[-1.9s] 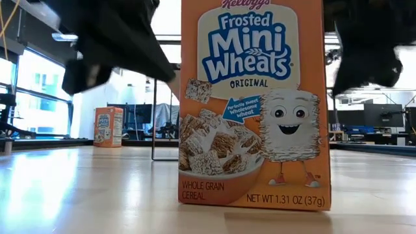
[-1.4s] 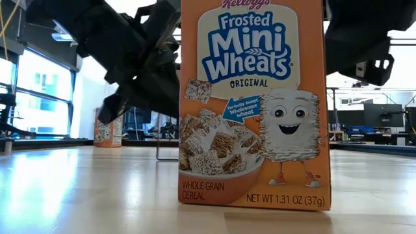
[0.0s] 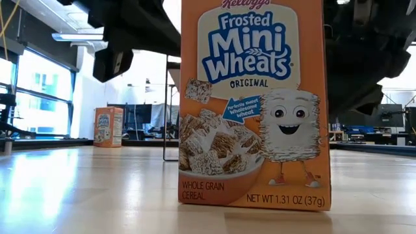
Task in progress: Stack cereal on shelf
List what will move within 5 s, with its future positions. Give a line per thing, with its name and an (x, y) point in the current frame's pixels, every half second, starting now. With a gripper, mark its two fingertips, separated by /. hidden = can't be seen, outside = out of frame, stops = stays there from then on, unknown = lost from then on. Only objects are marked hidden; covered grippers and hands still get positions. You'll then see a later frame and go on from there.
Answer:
orange Mini Wheats cereal box: hidden hidden (348, 154) (366, 156) (378, 157) (378, 157) (378, 157) (378, 157) (389, 157) (389, 157) (361, 157)
robot's left gripper: (187, 54)/(187, 54) (184, 57)/(184, 57) (182, 58)/(182, 58) (180, 57)/(180, 57) (167, 110)/(167, 110) (186, 120)/(186, 120) (190, 117)/(190, 117) (190, 117)/(190, 117) (199, 106)/(199, 106) (209, 112)/(209, 112) (221, 125)/(221, 125)
robot's right gripper: (297, 145)/(297, 145) (336, 146)/(336, 146) (298, 122)/(298, 122) (351, 142)/(351, 142) outside (370, 145)/(370, 145) (300, 133)/(300, 133) (312, 145)/(312, 145) (300, 90)/(300, 90) outside (359, 150)/(359, 150)

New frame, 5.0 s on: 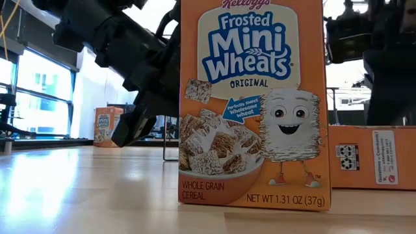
orange Mini Wheats cereal box: (361, 157) (361, 157) (374, 150) (348, 126) (326, 111) (315, 110) stops
robot's left gripper: (221, 125)/(221, 125) (226, 129)/(226, 129) (245, 114)/(245, 114) (257, 73)/(257, 73) (266, 58)/(266, 58) (270, 61)/(270, 61) (272, 56)/(272, 56) (274, 53)/(274, 53) (277, 50)/(277, 50) (278, 48)/(278, 48) outside
robot's right gripper: (359, 150)/(359, 150) (385, 160)/(385, 160) (372, 169)/(372, 169) (365, 169)/(365, 169) (311, 153)/(311, 153) (306, 147)/(307, 147) (330, 121)/(331, 138) (339, 49)/(338, 74) (290, 34)/(290, 36) (290, 54)/(290, 54) (294, 45)/(294, 45)

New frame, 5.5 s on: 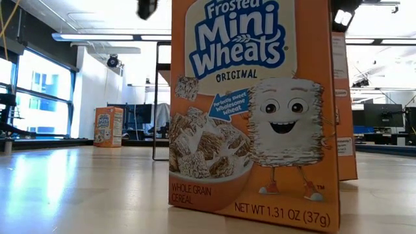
orange Mini Wheats cereal box: (253, 99) (253, 99) (253, 99) (253, 99) (253, 99) (253, 99) (253, 99) (253, 99) (244, 98) stops
robot's left gripper: outside (142, 2)/(142, 2) (117, 5)/(117, 5) (112, 8)/(112, 8) (112, 8)/(112, 8) (112, 8)/(112, 8) (111, 9)/(111, 9) (111, 10)/(111, 10) (111, 12)/(111, 12) stops
robot's right gripper: (297, 28)/(295, 37) (280, 1)/(307, 46) (258, 44)/(306, 63) (260, 70)/(308, 79) (239, 54)/(294, 68) (240, 68)/(293, 78) (247, 86)/(289, 91) (259, 77)/(288, 81) outside (226, 15)/(240, 23) (231, 43)/(244, 47)

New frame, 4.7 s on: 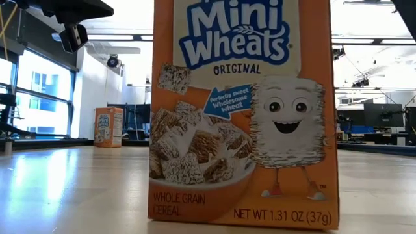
robot's right gripper: (233, 33)/(246, 39) (230, 46)/(243, 51) (224, 53)/(244, 58) (233, 26)/(248, 35) (238, 52)/(240, 53) (225, 55)/(225, 55) (247, 48)/(247, 48) (229, 63)/(229, 63) (239, 56)/(239, 56) (232, 60)/(232, 60) (226, 21)/(226, 21)

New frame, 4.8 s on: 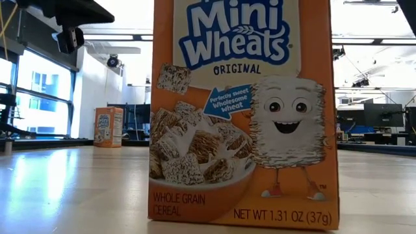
robot's left gripper: (114, 21)/(114, 21) (114, 20)/(116, 16) (131, 57)/(137, 52) (124, 86)/(124, 86) (112, 106)/(113, 106) (107, 111)/(107, 112) (103, 110)/(103, 110) (112, 106)/(113, 106) (113, 106)/(114, 106) (131, 88)/(131, 88) (103, 91)/(103, 91)
robot's right gripper: (228, 51)/(228, 51) (226, 18)/(226, 18) (255, 21)/(255, 21) (270, 14)/(270, 14) stops

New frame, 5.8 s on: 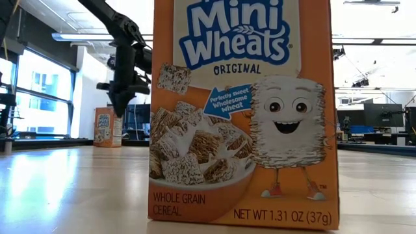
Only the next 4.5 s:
robot's left gripper: (118, 115)/(118, 115) (104, 112)/(104, 112) (121, 116)/(121, 116) (133, 115)/(133, 115) (129, 89)/(130, 89) (117, 99)/(119, 100) (117, 100)/(118, 101) (121, 100)/(123, 101) (125, 101)/(126, 101) (120, 100)/(121, 102)

